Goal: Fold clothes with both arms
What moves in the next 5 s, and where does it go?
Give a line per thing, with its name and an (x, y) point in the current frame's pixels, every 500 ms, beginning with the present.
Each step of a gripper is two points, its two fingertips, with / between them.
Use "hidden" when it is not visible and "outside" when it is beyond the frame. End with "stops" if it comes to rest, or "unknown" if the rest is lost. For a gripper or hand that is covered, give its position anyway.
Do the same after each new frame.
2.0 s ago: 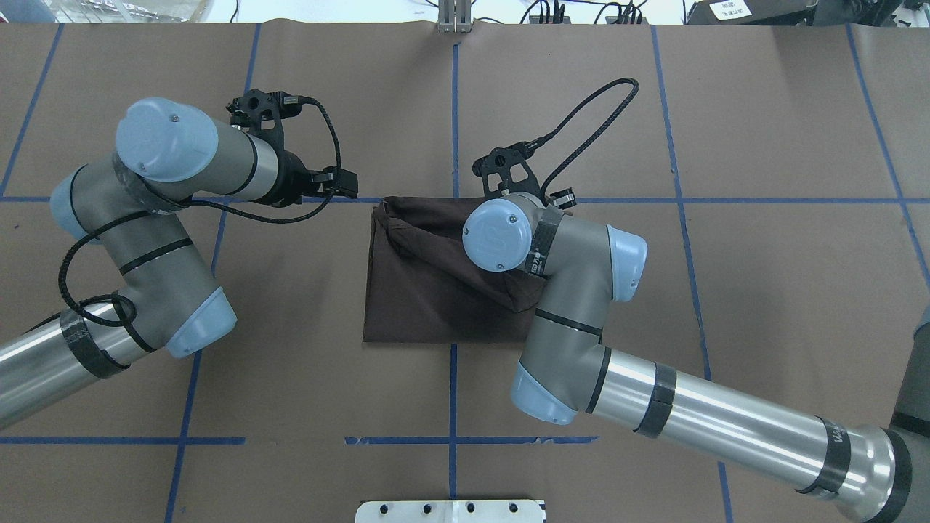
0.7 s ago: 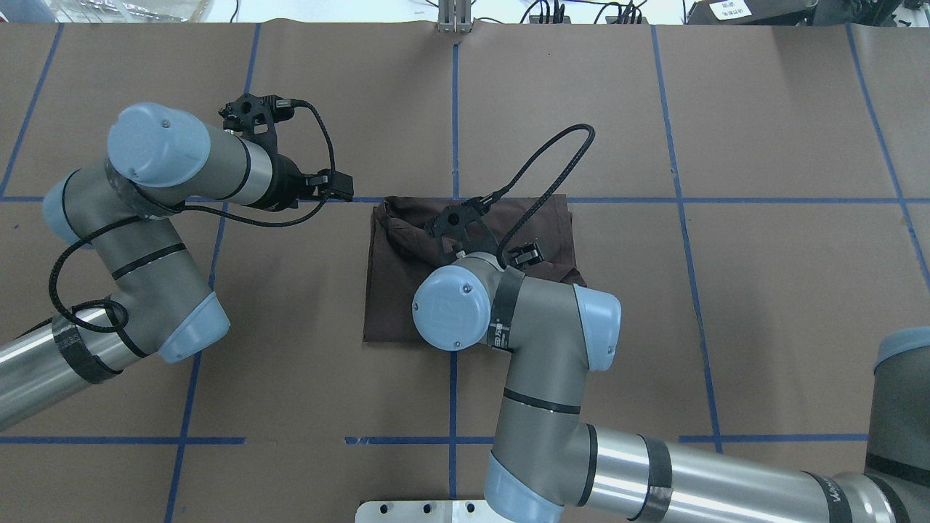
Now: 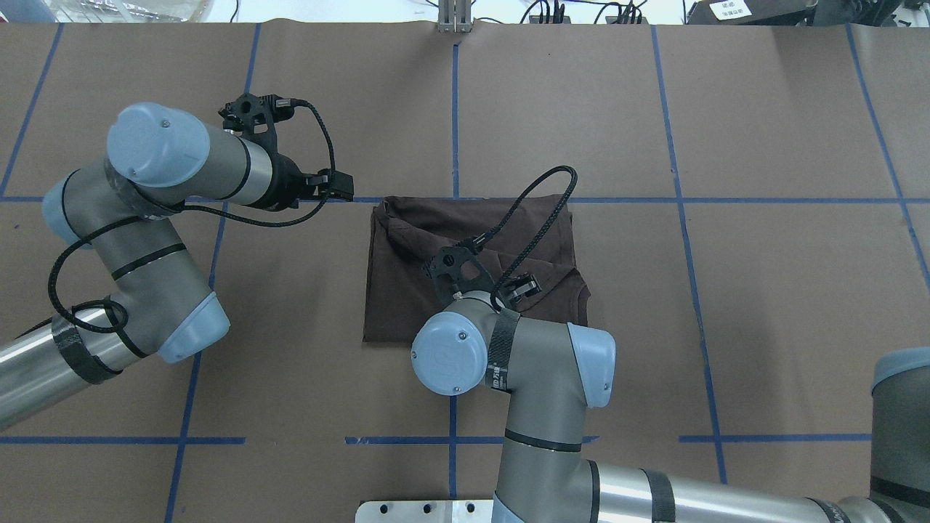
robot's left gripper: (300, 201)/(350, 195) (298, 202)/(348, 196) (298, 203)/(348, 197) (298, 203)/(348, 197) (298, 203)/(347, 197) (298, 203)/(347, 197) (298, 203)/(348, 197) (299, 203)/(349, 196) (299, 208)/(349, 201) (337, 228)/(389, 224) (367, 246)/(419, 244)
robot's right gripper: (489, 297)/(520, 281) (486, 306)/(517, 290) (490, 310)/(518, 295) (499, 303)/(516, 293) (508, 293)/(510, 292) (519, 255)/(520, 254) (526, 211)/(527, 211) (526, 203)/(527, 202) (505, 185)/(530, 175) (509, 141)/(562, 128) (537, 122)/(593, 111)

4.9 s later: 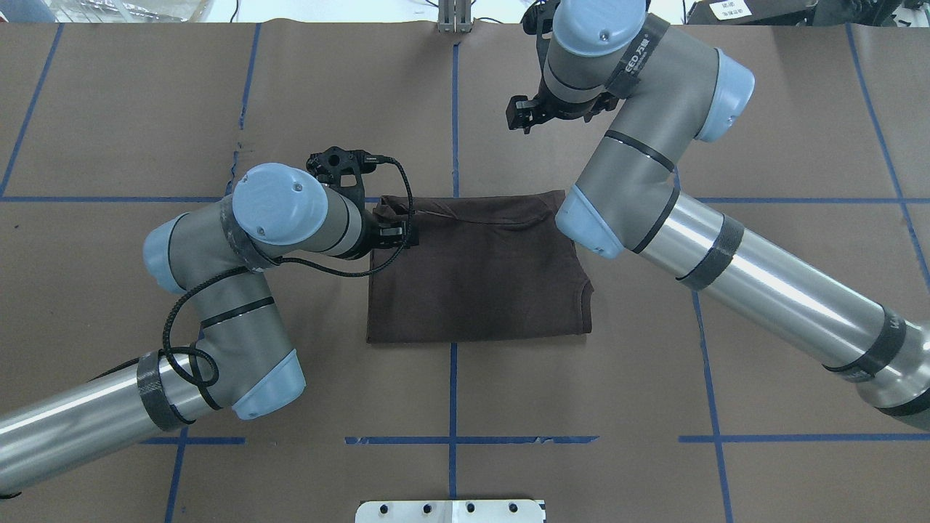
robot's left gripper: (362, 246)/(414, 244) (378, 242)/(429, 240) (371, 228)/(421, 226) (347, 191)/(397, 188) (336, 162)/(386, 161) (319, 160)/(373, 163) (199, 141)/(259, 157) outside/(26, 158) outside outside outside
robot's right gripper: (534, 123)/(590, 113) (542, 122)/(598, 112) (548, 125)/(603, 115) (551, 128)/(606, 118) (554, 124)/(609, 115) (621, 100)/(677, 92) (774, 100)/(829, 85) outside outside outside outside

